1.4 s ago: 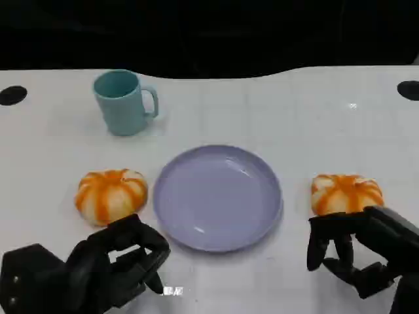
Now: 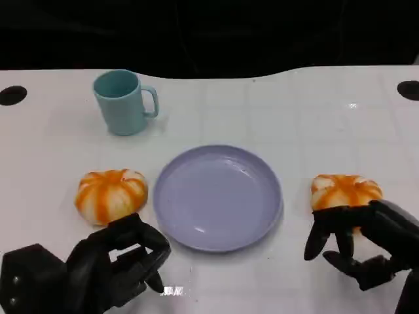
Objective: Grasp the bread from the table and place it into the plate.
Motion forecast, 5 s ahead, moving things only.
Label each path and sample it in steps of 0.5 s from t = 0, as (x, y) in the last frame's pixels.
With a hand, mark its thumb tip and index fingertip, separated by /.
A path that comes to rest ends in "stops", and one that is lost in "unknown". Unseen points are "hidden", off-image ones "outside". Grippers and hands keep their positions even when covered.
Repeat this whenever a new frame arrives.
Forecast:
orange striped bread roll: (347, 202) (347, 202) (347, 202) (347, 202) (347, 202) (345, 201) (343, 194) (343, 180) (321, 152) (272, 158) (245, 175)
left black robot hand: (163, 253)/(166, 250) (164, 251)/(167, 249) (165, 252)/(169, 249) (166, 251)/(170, 248) (167, 251)/(170, 248) (168, 251)/(171, 248) (169, 253)/(172, 250) (170, 252)/(173, 249) (170, 252)/(172, 249) (168, 254)/(171, 252) (172, 253)/(174, 251)
right black robot hand: (324, 254)/(308, 258) (330, 237)/(303, 206) (348, 225)/(318, 162) (356, 232)/(318, 162) (357, 236)/(313, 172) (346, 222)/(305, 182) (335, 206)/(306, 176) (333, 200)/(310, 171) (308, 183)/(292, 155) (266, 190)/(247, 164) (242, 204)/(219, 182)

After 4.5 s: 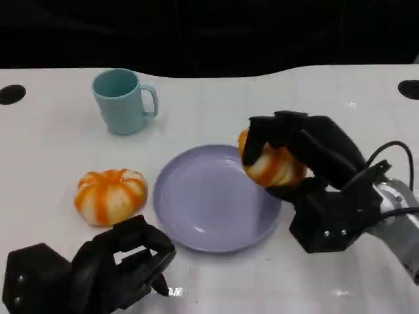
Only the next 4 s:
orange striped bread roll: (272, 158) (245, 175) (229, 183) (208, 205) (203, 210) stops
right black robot hand: (266, 190)/(247, 164) (242, 204)/(219, 182) (227, 215)/(195, 173) (219, 205)/(188, 151) (245, 215)/(215, 167) (280, 230)/(250, 192) (311, 248)/(285, 224) (327, 268)/(314, 273) (335, 268)/(323, 277)

